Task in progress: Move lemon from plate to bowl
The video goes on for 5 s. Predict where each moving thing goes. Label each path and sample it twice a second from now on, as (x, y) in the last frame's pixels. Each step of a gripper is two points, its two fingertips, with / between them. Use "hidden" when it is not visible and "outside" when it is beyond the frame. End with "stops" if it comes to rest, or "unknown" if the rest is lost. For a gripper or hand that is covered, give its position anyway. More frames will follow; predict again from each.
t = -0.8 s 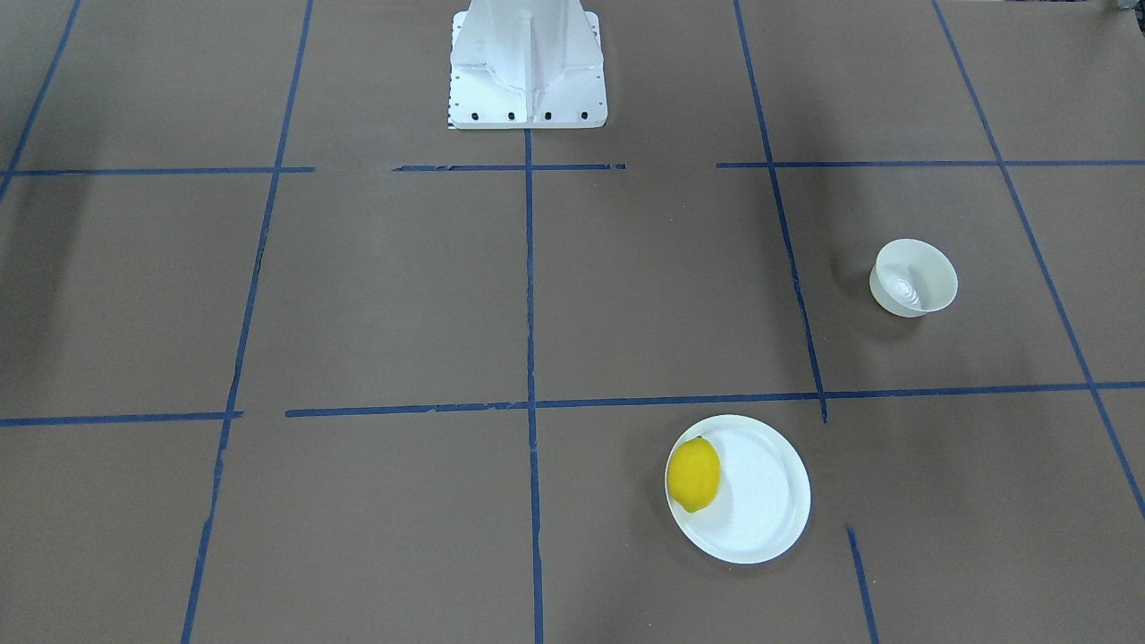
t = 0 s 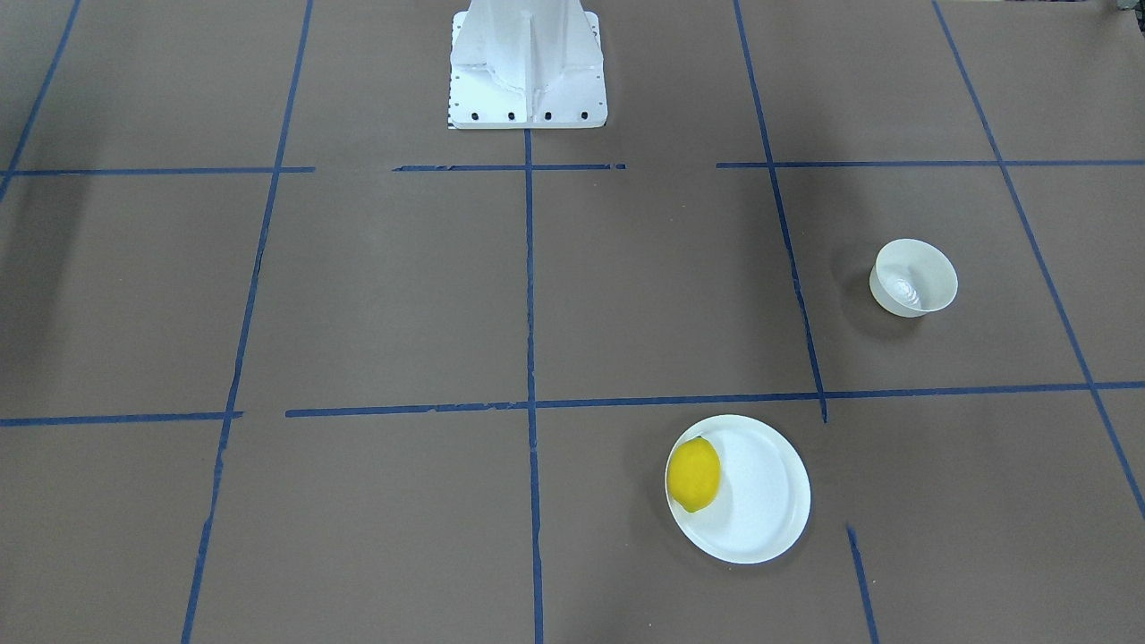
yellow lemon: (694, 474) (694, 474) (694, 474) (694, 474) (694, 474) (694, 474) (694, 474) (705, 478) (725, 485) (766, 461) (843, 378)
black robot gripper: outside (1068, 304)/(1140, 301) (937, 364)/(1008, 364) (794, 430)/(864, 433) (679, 480)/(749, 485) (670, 474)/(738, 480) (666, 471)/(728, 478) (676, 473)/(734, 481) (697, 479)/(755, 486) (737, 454)/(796, 460) (813, 370)/(873, 373)

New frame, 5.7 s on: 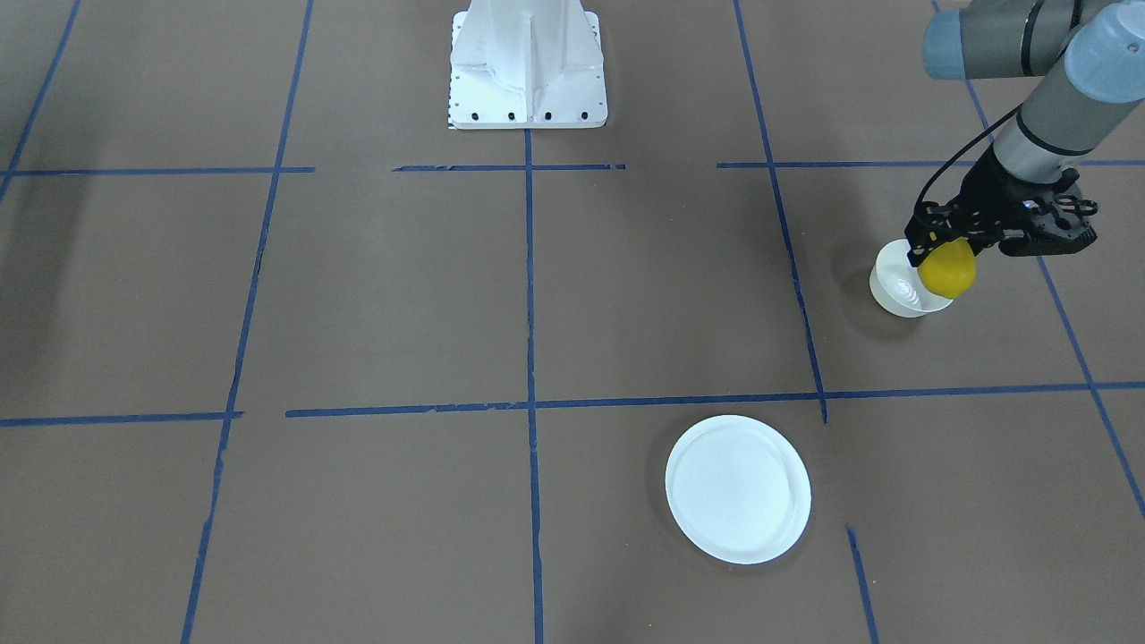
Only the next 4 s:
yellow lemon: (946, 267) (934, 269) (921, 272) stops
black robot gripper: (916, 258)/(977, 256) (906, 259)/(966, 257) (896, 260)/(956, 258) (912, 259)/(974, 258) (971, 252)/(1043, 254) outside outside outside outside

